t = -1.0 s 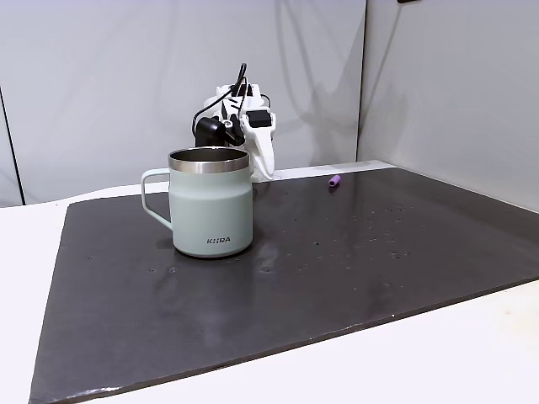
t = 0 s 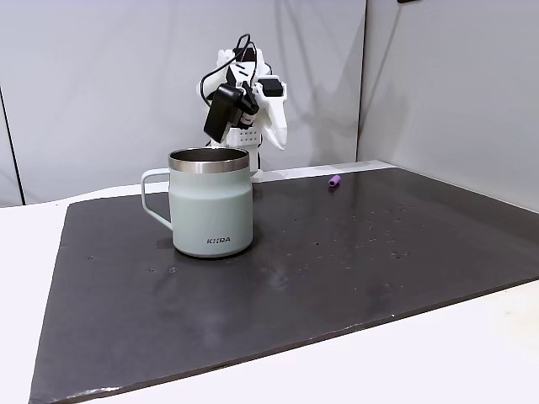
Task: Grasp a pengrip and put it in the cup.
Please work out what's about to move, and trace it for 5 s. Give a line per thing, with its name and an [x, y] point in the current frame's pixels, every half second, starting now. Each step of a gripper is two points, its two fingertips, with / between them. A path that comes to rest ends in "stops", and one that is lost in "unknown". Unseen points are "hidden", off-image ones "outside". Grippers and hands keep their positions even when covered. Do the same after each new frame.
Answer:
purple pen grip: [334, 180] [334, 180] [334, 180] [334, 180] [334, 180] [334, 180] [334, 180] [333, 176] [327, 155] [288, 128] [249, 101]
white robot gripper: [280, 149]/[284, 147] [303, 141]/[316, 139] [326, 133]/[348, 131] [324, 158]/[351, 161] [323, 165]/[348, 169] [320, 176]/[341, 182] [323, 179]/[342, 185] [327, 176]/[337, 179] [321, 155]/[331, 157] [283, 129]/[292, 129] [246, 103]/[254, 101]

